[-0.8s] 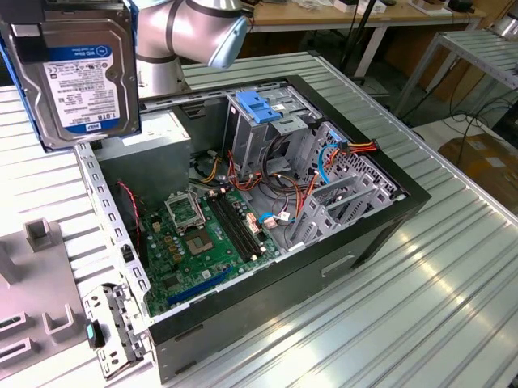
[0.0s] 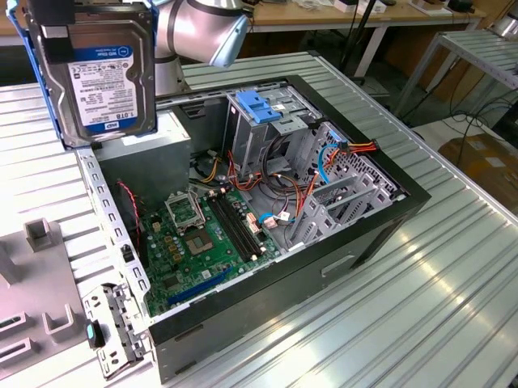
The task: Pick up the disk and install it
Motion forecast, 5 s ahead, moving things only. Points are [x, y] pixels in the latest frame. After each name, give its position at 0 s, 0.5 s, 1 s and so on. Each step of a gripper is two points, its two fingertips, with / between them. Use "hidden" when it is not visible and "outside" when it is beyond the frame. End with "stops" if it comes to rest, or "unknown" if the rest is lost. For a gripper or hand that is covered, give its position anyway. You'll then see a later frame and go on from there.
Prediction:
hard drive in blue caddy: [94, 76] [107, 76] [121, 75] [136, 75] [147, 75] [157, 74] [165, 74] [182, 74] [190, 74] stops
gripper: [61, 49]/[69, 65] [79, 49]/[86, 65] [91, 49]/[99, 64] [102, 49]/[111, 64] [115, 48]/[124, 63] [124, 48]/[134, 63] [139, 48]/[148, 62] [155, 49]/[165, 63] [160, 49]/[170, 62] stops

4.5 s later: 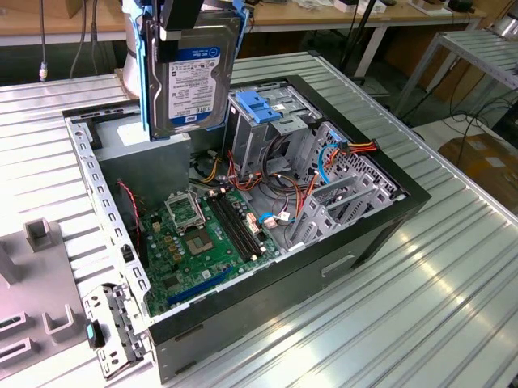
hard drive in blue caddy: [190, 74] [192, 75] [194, 77] [196, 79] [197, 82] [200, 85] [203, 88] [207, 93] [209, 97] [213, 103] [216, 107]
gripper: [161, 49]/[171, 62] [161, 49]/[171, 63] [163, 51]/[173, 65] [165, 54]/[176, 68] [168, 58]/[179, 72] [171, 61]/[182, 76] [173, 65]/[184, 80] [176, 69]/[188, 85] [180, 74]/[192, 90] [184, 79]/[196, 95] [187, 84]/[200, 100]

